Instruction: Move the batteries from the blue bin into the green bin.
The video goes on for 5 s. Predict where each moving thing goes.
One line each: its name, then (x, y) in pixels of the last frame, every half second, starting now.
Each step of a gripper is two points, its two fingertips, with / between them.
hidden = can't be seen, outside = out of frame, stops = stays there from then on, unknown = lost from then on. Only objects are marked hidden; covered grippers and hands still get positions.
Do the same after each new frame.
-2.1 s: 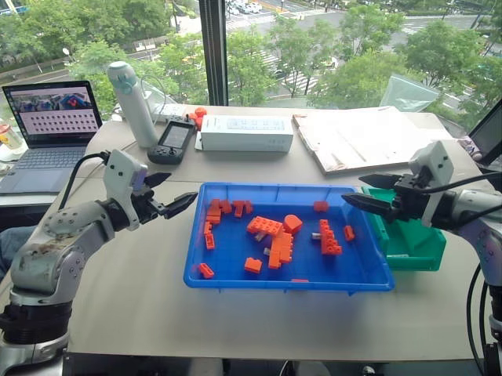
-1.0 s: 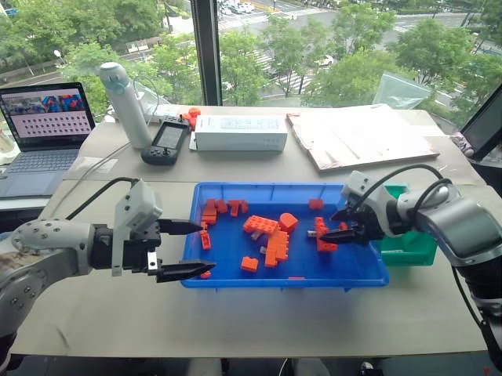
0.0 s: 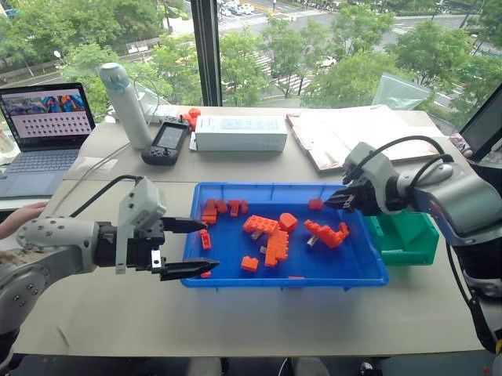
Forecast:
gray battery: (315, 239) (315, 239) (313, 238) (306, 233) (301, 227) (303, 226) (306, 225) (334, 224) (390, 228) (391, 231) hidden
long orange brick: (323, 233) (323, 233) (322, 231) (316, 222) (310, 212) (310, 211) (310, 211) (309, 211) (308, 211) (308, 211) hidden
orange eight-stud brick: (261, 224) (261, 224) (261, 224) (261, 224) (258, 225) (249, 226) (240, 227) (234, 230) stops
left gripper: (208, 226)/(220, 262) (208, 227)/(220, 263) (209, 228)/(222, 264) (210, 228)/(223, 264) (212, 228)/(224, 264) (212, 228)/(224, 264) (212, 228)/(224, 264) (214, 226)/(226, 263) (217, 224)/(229, 261) (202, 237)/(214, 273) (199, 235)/(211, 270)
right gripper: (329, 197)/(323, 203) (318, 199)/(310, 208) (324, 218)/(313, 233) (325, 210)/(315, 223) (323, 200)/(311, 213) (315, 207)/(302, 220) (306, 214)/(294, 227) (332, 207)/(318, 224) (395, 189)/(376, 214) (307, 191)/(299, 215) (273, 218)/(262, 241)

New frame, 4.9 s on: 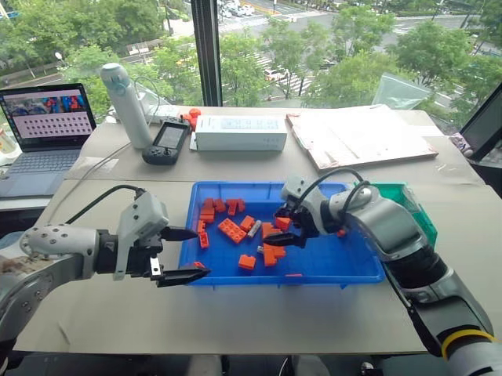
gray battery: (267, 251) (275, 251) (288, 243) (284, 243) (283, 240) (284, 239) (324, 192) hidden hidden hidden hidden
gray battery: (254, 229) (254, 229) (251, 229) (254, 229) (254, 229) (254, 229) (254, 229) (254, 229) (254, 229) (256, 228) (267, 225)
large stepped orange brick: (273, 244) (289, 245) (329, 227) (320, 229) stops
rounded orange brick: (283, 220) hidden (292, 208) (295, 208) hidden hidden (295, 208) (295, 208) (295, 208) hidden hidden
left gripper: (198, 235)/(211, 270) (199, 234)/(213, 270) (202, 233)/(214, 271) (204, 233)/(216, 269) (204, 233)/(215, 269) (203, 233)/(215, 269) (206, 232)/(217, 269) (210, 231)/(220, 269) (206, 232)/(217, 269) (200, 232)/(212, 269) (199, 223)/(213, 258)
right gripper: (274, 215)/(262, 240) (271, 226)/(262, 241) (311, 208)/(303, 222) (294, 213)/(283, 239) (287, 223)/(280, 247) (279, 227)/(273, 247) (319, 183)/(311, 201) (368, 178)/(351, 201) (302, 191)/(290, 216) (265, 209)/(252, 232) (272, 215)/(260, 233)

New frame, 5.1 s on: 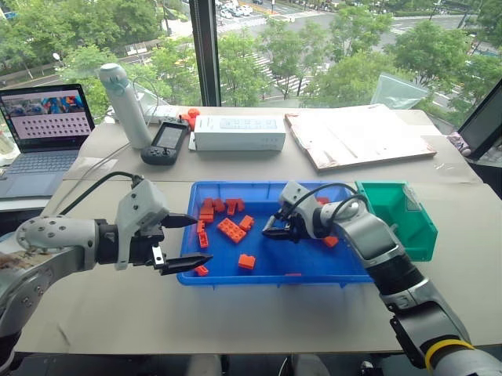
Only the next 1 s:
gray battery: (269, 225) (386, 182) (383, 217)
left gripper: (198, 221)/(213, 256) (216, 204)/(228, 236) (214, 179)/(232, 211)
right gripper: (274, 216)/(261, 233) (390, 176)/(369, 186) (398, 172)/(371, 189)

